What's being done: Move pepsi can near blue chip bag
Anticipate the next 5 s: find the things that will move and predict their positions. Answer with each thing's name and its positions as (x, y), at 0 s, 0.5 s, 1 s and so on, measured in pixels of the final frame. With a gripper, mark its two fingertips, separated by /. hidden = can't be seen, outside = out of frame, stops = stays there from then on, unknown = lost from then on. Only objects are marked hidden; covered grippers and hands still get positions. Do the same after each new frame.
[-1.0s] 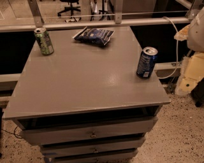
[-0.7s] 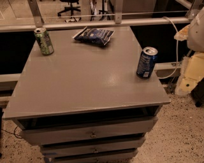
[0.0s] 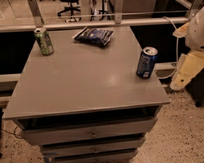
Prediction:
blue pepsi can: (147, 63) (147, 63) (147, 63) (146, 62) (146, 58) (144, 50) (143, 42) (138, 38) (131, 29) (125, 30) (119, 31)
robot gripper with yellow fingers: (173, 87)/(174, 34) (163, 75)/(174, 32) (154, 68)/(171, 34) (146, 67)/(163, 43) (140, 61)/(153, 50) (138, 52)/(148, 43) (137, 45)/(147, 35) (133, 40)/(143, 31) (126, 31)/(135, 22) (120, 32)/(129, 23) (114, 32)/(122, 24)

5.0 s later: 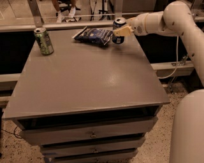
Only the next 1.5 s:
blue pepsi can: (119, 31) (117, 33) stops
robot gripper with yellow fingers: (114, 32)/(122, 24) (112, 34)/(121, 26) (111, 37)/(122, 26) (111, 39)/(125, 26)

